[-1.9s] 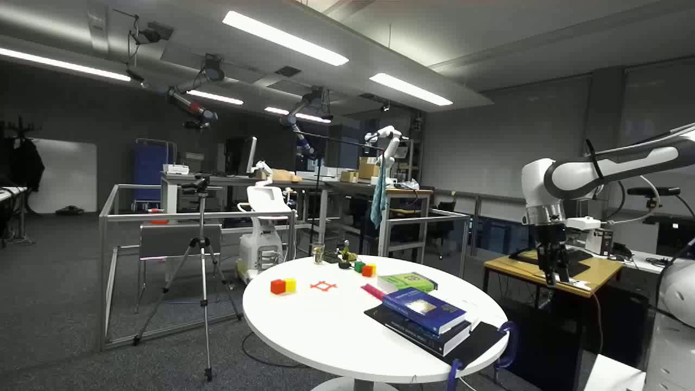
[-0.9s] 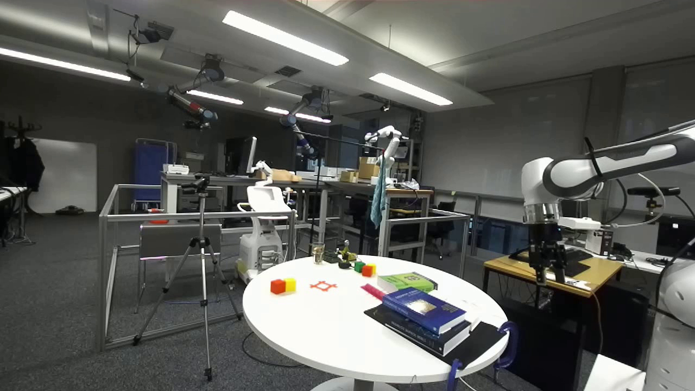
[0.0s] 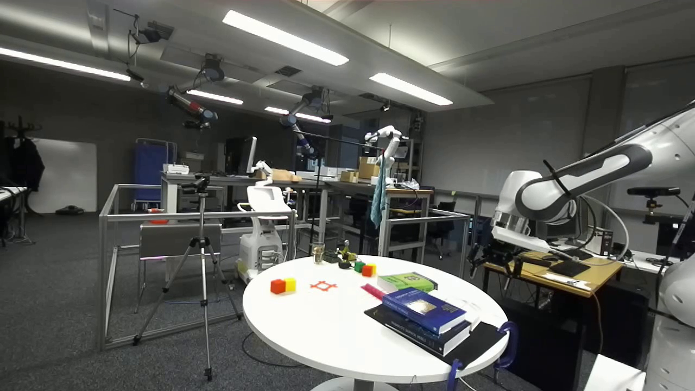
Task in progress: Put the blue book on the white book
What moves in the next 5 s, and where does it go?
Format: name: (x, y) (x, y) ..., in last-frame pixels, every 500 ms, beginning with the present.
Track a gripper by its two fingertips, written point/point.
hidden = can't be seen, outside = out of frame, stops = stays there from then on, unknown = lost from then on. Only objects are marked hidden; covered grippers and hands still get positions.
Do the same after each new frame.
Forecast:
gripper: (501, 288)/(472, 278) (487, 297)/(458, 285) (463, 298)/(437, 284) (444, 305)/(421, 291) (428, 308)/(407, 294) (411, 305)/(392, 291) (412, 306)/(392, 292) (407, 305)/(390, 289) (398, 309)/(383, 293) (395, 314)/(381, 298) (396, 321)/(382, 304)

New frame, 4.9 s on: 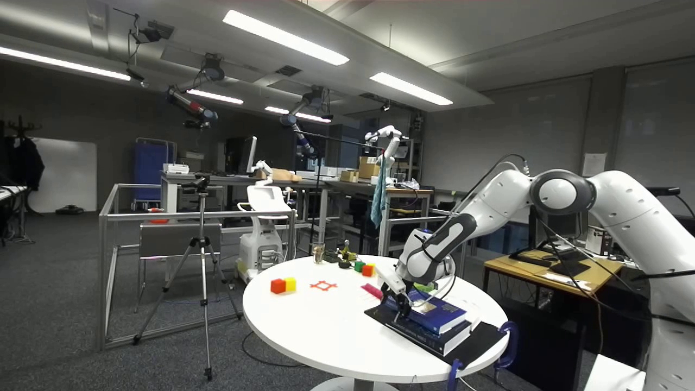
blue book: (424, 310) (424, 310) (424, 310) (426, 310) (428, 309) (430, 308) (433, 306) (436, 304) (439, 302) stops
gripper: (396, 320)/(382, 304) (400, 325)/(386, 310) (406, 322)/(392, 308) (411, 317)/(397, 303) (418, 316)/(402, 303) (419, 315)/(403, 302) (424, 311)/(410, 298) (427, 310)/(413, 297) (433, 306)/(420, 294) (438, 305)/(425, 293) (442, 305)/(430, 293)

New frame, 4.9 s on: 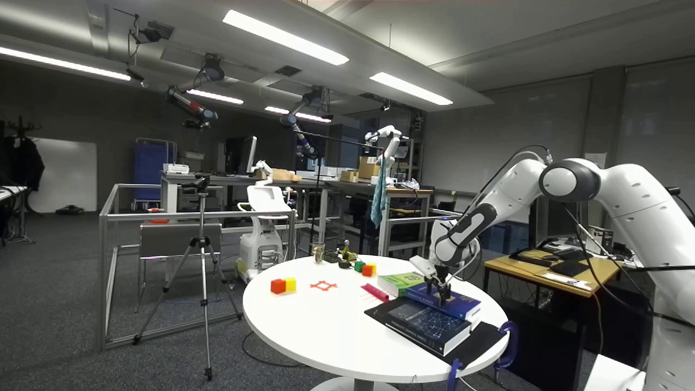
gripper: (441, 305)/(429, 293) (447, 306)/(435, 294) (451, 305)/(439, 293) (451, 303)/(441, 291) (446, 301)/(435, 290) (438, 297)/(422, 286) (438, 298)/(417, 289) (436, 304)/(416, 296) stops

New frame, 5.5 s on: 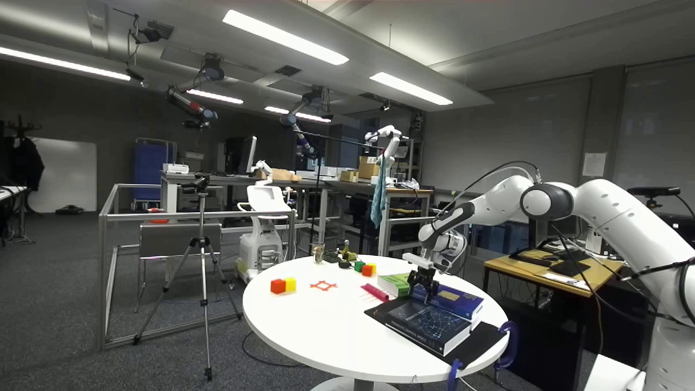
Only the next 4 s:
gripper: (426, 304)/(411, 295) (426, 303)/(411, 294) (424, 302)/(410, 294) (418, 298)/(402, 290) (413, 291)/(394, 283) (421, 281)/(400, 276) (436, 266)/(413, 265) (449, 256)/(426, 258) (457, 254)/(436, 258)

